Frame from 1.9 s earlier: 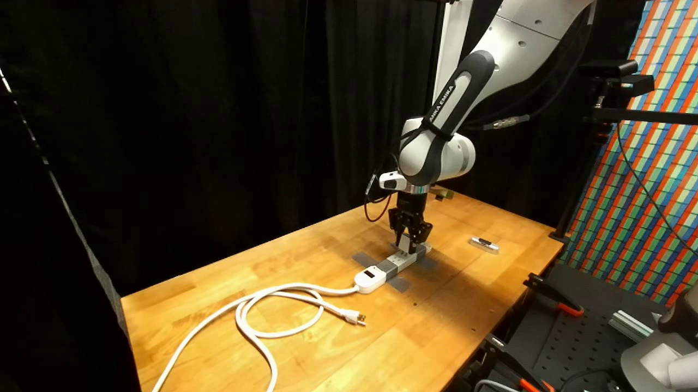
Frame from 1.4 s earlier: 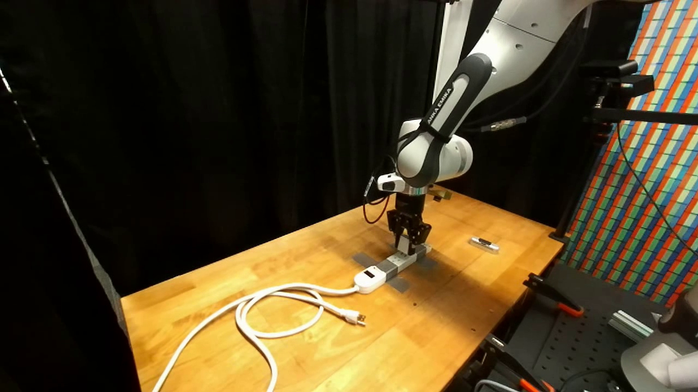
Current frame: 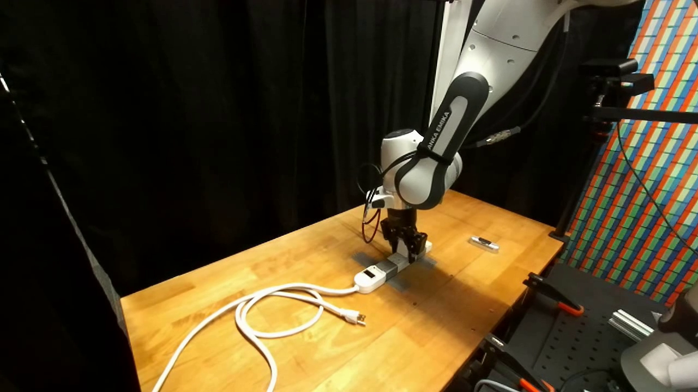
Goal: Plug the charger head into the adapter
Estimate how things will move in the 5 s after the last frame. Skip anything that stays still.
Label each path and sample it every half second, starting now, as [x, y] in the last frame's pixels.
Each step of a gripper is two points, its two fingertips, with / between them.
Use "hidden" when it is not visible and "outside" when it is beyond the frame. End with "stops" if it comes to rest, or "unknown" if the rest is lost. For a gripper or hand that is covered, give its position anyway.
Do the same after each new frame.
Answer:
gripper: [396, 255]/[411, 262] [395, 255]/[418, 267] [386, 237]/[407, 250] [393, 227]/[407, 237] [406, 240]/[408, 241] [406, 245]/[408, 246] [405, 246]/[407, 246] [404, 244]/[406, 245] [405, 244]/[407, 245] [404, 238]/[415, 241] [409, 207]/[432, 205]

